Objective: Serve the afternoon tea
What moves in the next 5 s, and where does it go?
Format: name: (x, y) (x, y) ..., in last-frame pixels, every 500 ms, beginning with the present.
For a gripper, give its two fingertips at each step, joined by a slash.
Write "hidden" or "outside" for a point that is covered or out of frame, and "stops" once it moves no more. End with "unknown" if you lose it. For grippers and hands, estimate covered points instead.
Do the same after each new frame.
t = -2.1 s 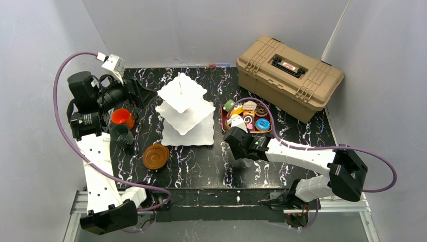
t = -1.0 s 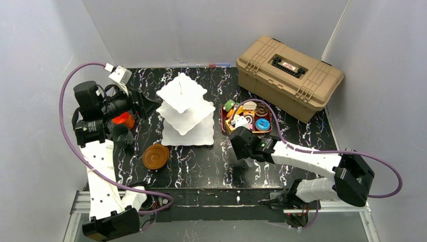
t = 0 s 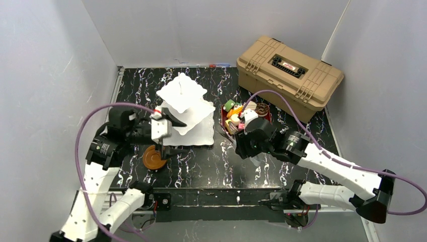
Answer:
white-handled metal serving tongs: (239, 145) (237, 146) (235, 148) (235, 148) (235, 147) (234, 145) (234, 142) (237, 139) stops
robot's left gripper: (187, 125)/(188, 149) (217, 135)/(210, 153) (221, 135)/(219, 140) (219, 135)/(217, 139) (219, 136)/(218, 140) (220, 134)/(216, 145) (215, 120)/(214, 144) (195, 103)/(202, 128) (182, 93)/(195, 115) stops
robot's right gripper: (236, 151)/(245, 146) (228, 152)/(236, 147) (226, 155)/(233, 149) (222, 155)/(235, 147) (221, 153)/(235, 147) (224, 149)/(236, 145) (233, 149)/(247, 144) (237, 143)/(251, 137) (238, 140)/(250, 134) stops

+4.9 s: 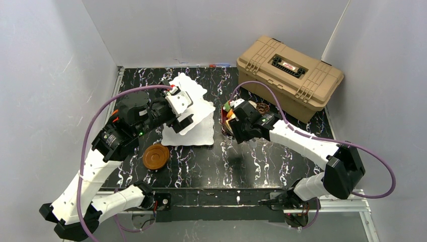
white-handled metal serving tongs: (237, 136) (236, 137) (238, 131) (240, 127) (239, 130) (237, 132) (231, 123) (225, 114) (229, 102) (234, 98) (236, 98)
robot's left gripper: (179, 91)/(193, 113) (179, 91)/(193, 113) (192, 104)/(199, 127) (228, 116)/(226, 139) (229, 123)/(228, 127) (218, 129)/(218, 133) (212, 133)/(212, 137) (207, 125)/(209, 130) (217, 109)/(220, 113) (219, 106)/(222, 110) (221, 103)/(224, 108)
robot's right gripper: (237, 138)/(248, 133) (237, 142)/(247, 137) (238, 135)/(249, 130) (236, 131)/(245, 126) (233, 134)/(242, 129) (236, 118)/(251, 111) (240, 111)/(243, 109) (238, 106)/(254, 99) (233, 101)/(248, 96) (230, 96)/(245, 93) (222, 94)/(235, 92)

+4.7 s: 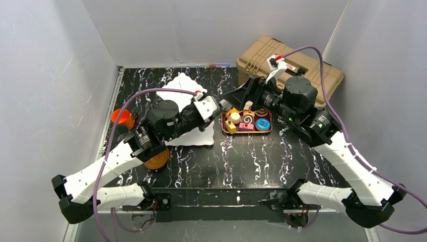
white-handled metal serving tongs: (236, 98) (236, 98) (237, 98) (237, 97) (238, 94) (242, 95) (242, 96) (241, 96) (240, 99) (239, 104) (236, 110)
robot's left gripper: (221, 105)/(223, 109) (221, 103)/(224, 108) (221, 103)/(224, 107) (222, 103)/(225, 108) (223, 102)/(226, 107) (226, 102)/(228, 107) (226, 104)/(228, 109) (226, 105)/(228, 110) (222, 95)/(233, 119) (198, 80)/(216, 102) (124, 65)/(152, 73)
robot's right gripper: (223, 95)/(238, 92) (222, 94)/(235, 93) (220, 95)/(234, 94) (221, 99)/(235, 98) (221, 104)/(236, 102) (233, 106)/(248, 99) (230, 101)/(244, 95) (226, 100)/(238, 95) (226, 102)/(235, 99) (234, 103)/(246, 100) (232, 111)/(244, 107)

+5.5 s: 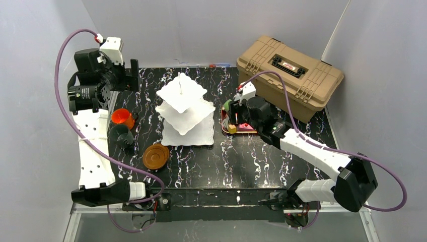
white-handled metal serving tongs: (232, 115) (232, 116) (233, 117) (234, 115) (235, 113) (236, 109) (237, 104) (239, 102) (238, 102) (238, 100) (240, 96)
robot's left gripper: (116, 77)/(141, 79) (116, 80)/(140, 82) (119, 80)/(140, 82) (131, 81)/(135, 81) (127, 80)/(141, 82) (125, 81)/(145, 83) (130, 80)/(152, 85) (167, 89)/(180, 109) (210, 105)/(216, 132) (220, 100)/(227, 123) (226, 107)/(228, 112)
robot's right gripper: (228, 111)/(240, 107) (228, 114)/(238, 110) (227, 115)/(236, 111) (229, 115)/(238, 112) (230, 113)/(240, 110) (231, 112)/(241, 108) (232, 109)/(241, 105) (235, 99)/(245, 95) (230, 102)/(238, 100) (229, 100)/(236, 99) (228, 98)/(235, 97)

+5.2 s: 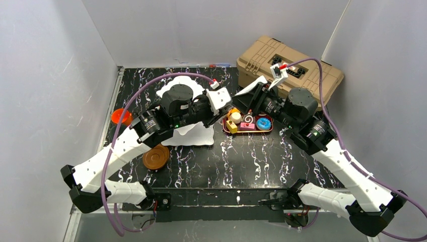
white-handled metal serving tongs: (241, 94) (239, 95) (238, 96) (236, 96) (235, 96) (235, 98) (237, 106) (240, 114) (238, 115) stops
robot's left gripper: (226, 106)/(229, 111) (225, 107)/(227, 112) (223, 107)/(226, 112) (223, 107)/(225, 112) (221, 106)/(223, 111) (220, 97)/(230, 119) (210, 88)/(224, 112) (209, 98)/(220, 122) (204, 91)/(218, 115) (202, 89)/(216, 112) (200, 87)/(215, 111)
robot's right gripper: (228, 97)/(235, 96) (230, 95)/(242, 94) (232, 96)/(240, 94) (227, 95)/(237, 93) (227, 95)/(231, 95) (227, 99)/(230, 99) (234, 107)/(239, 106) (239, 107)/(245, 106) (239, 108)/(248, 107) stops

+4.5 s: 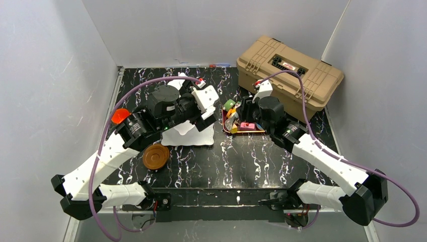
white-handled metal serving tongs: (236, 116) (237, 117) (237, 117) (237, 117) (237, 117) (237, 118) (242, 109) (244, 101) stops
robot's left gripper: (202, 89)/(216, 112) (200, 87)/(215, 111) (200, 87)/(215, 111) (200, 89)/(214, 111) (203, 95)/(211, 109) (203, 99)/(212, 116) (211, 108)/(220, 130) (234, 100)/(242, 122) (236, 103)/(238, 107) (233, 103)/(235, 108) (232, 104)/(234, 109)
robot's right gripper: (237, 108)/(247, 107) (237, 110)/(245, 109) (235, 112)/(244, 110) (236, 109)/(244, 108) (236, 112)/(244, 111) (236, 112)/(243, 111) (242, 105)/(249, 104) (243, 97)/(249, 96) (242, 99)/(247, 99) (241, 104)/(253, 102) (234, 104)/(242, 98)

